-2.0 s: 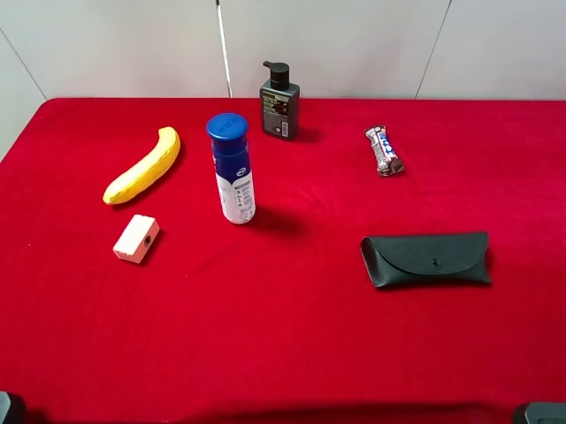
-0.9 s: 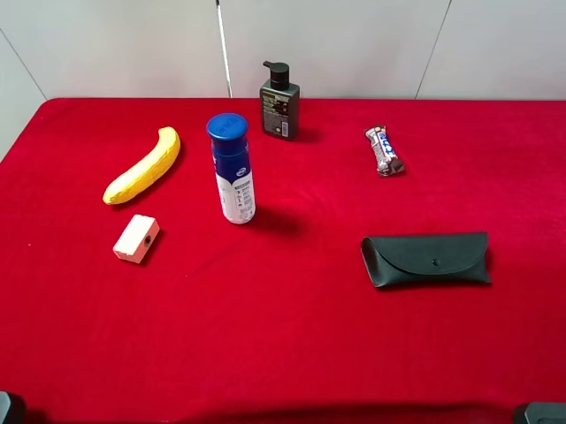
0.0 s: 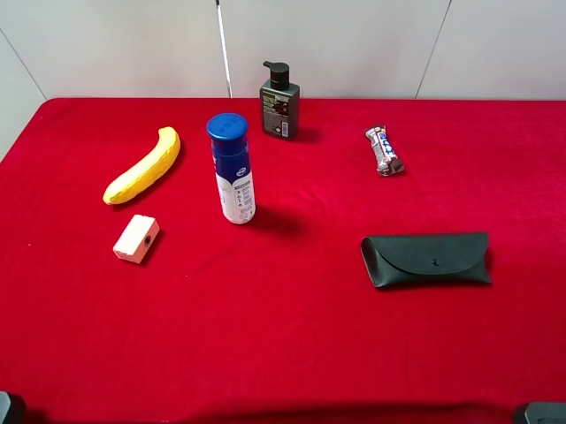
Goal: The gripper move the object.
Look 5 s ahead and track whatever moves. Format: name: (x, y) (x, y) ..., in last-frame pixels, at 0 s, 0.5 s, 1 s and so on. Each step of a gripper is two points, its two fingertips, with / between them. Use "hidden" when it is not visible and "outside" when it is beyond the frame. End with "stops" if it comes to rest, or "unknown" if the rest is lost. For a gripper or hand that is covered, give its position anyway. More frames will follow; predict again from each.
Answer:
black robot gripper: outside outside outside outside (502, 82)/(559, 63) (438, 77)/(511, 58) (396, 86)/(459, 68) (375, 103)/(430, 86) (364, 129)/(415, 111) (363, 140)/(412, 122) (367, 141)/(417, 123)

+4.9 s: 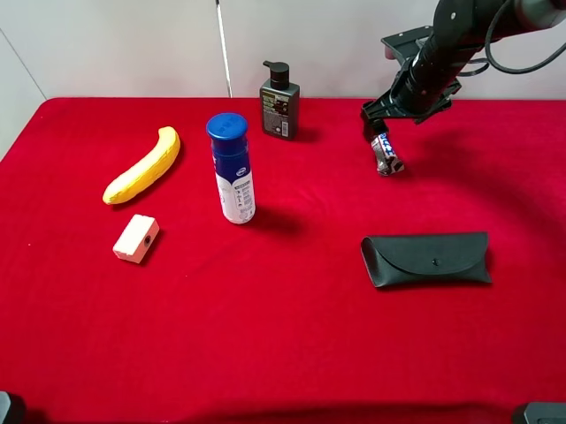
brown wrapped chocolate bar: (385, 151) (385, 151) (385, 151) (385, 151) (385, 151) (385, 151) (385, 151) (385, 149) (386, 145) (387, 141) (398, 134)
black robot gripper: (368, 140)/(417, 122) (365, 146)/(412, 130) (365, 151)/(412, 134) (363, 151)/(409, 137) (361, 154)/(407, 142) (361, 160)/(406, 148) (367, 160)/(402, 148) (376, 154)/(395, 145) (382, 145)/(391, 139) (384, 141)/(392, 135) (394, 134)/(404, 128)

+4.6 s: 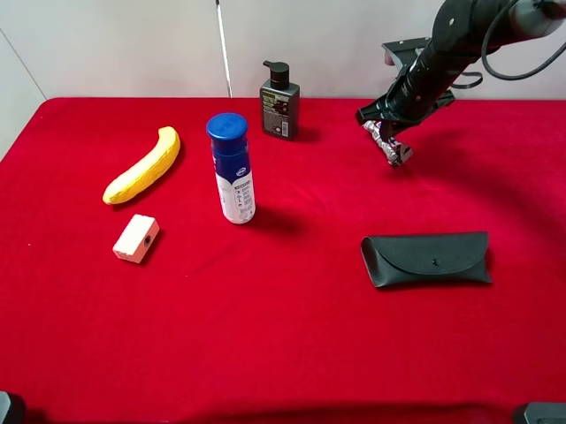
brown wrapped chocolate bar: (387, 140) (401, 132) (414, 125) (398, 156) (334, 193) (258, 240) (208, 250) (187, 266) (189, 280) (189, 282) (192, 285)
black robot gripper: (384, 140)/(393, 134) (397, 132)/(406, 126) (409, 125)/(420, 117) (392, 153)/(404, 144) (328, 191)/(340, 178) (250, 241)/(259, 224) (200, 251)/(208, 235) (180, 268)/(187, 253) (183, 282)/(190, 268) (183, 284)/(190, 270) (185, 288)/(193, 272)

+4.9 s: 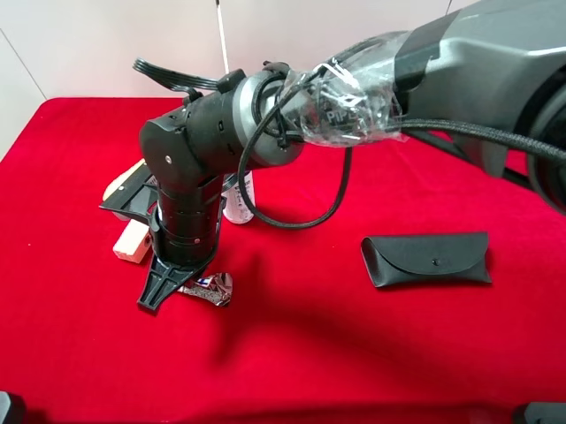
black robot gripper: (186, 287)/(193, 273) (183, 292)/(196, 267) (181, 297)/(200, 262) (190, 282)/(213, 238) (208, 253)/(232, 203) (243, 236)/(269, 177) (343, 271)/(374, 190) (442, 305)/(479, 204) (506, 326)/(545, 216) (520, 310)/(558, 202) (529, 300)/(564, 194)

